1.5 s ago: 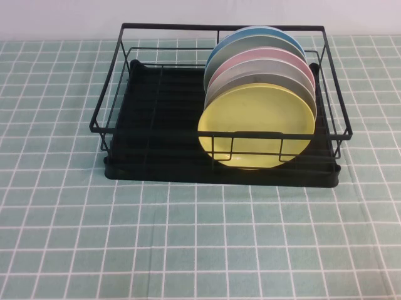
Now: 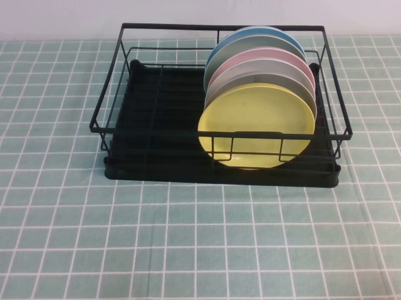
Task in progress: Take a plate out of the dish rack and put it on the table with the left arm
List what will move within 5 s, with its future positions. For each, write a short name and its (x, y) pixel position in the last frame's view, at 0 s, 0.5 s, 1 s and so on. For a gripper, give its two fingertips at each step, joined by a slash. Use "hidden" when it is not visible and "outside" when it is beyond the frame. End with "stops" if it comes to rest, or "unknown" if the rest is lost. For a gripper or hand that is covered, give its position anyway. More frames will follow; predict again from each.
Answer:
yellow plate: (256, 126) (256, 126) (256, 126) (256, 126) (256, 126) (256, 126) (256, 126) (256, 126) (257, 121) (250, 127) (232, 164)
robot's left gripper: outside outside outside (29, 263)/(29, 263) (39, 143)/(39, 143) (128, 56)/(130, 58) (226, 76)/(237, 101) (249, 82)/(260, 107) (252, 92)/(257, 103) (245, 34)/(247, 40) (189, 78)/(194, 81)

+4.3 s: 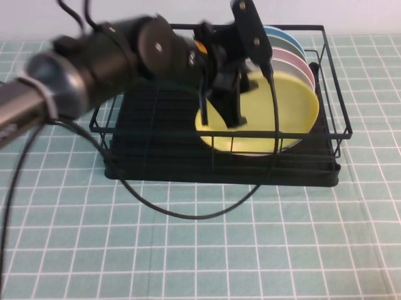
yellow plate: (257, 112) (239, 150) (224, 195) (221, 233) (225, 242) (222, 246) stops
robot's left gripper: (250, 81)/(252, 86) (214, 13)/(219, 18) (189, 193)/(193, 195) (182, 215)/(186, 214) (174, 233)/(191, 234) (133, 171)/(153, 176) (127, 212)/(127, 212) (103, 208)/(103, 208) (34, 260)/(34, 260) outside outside

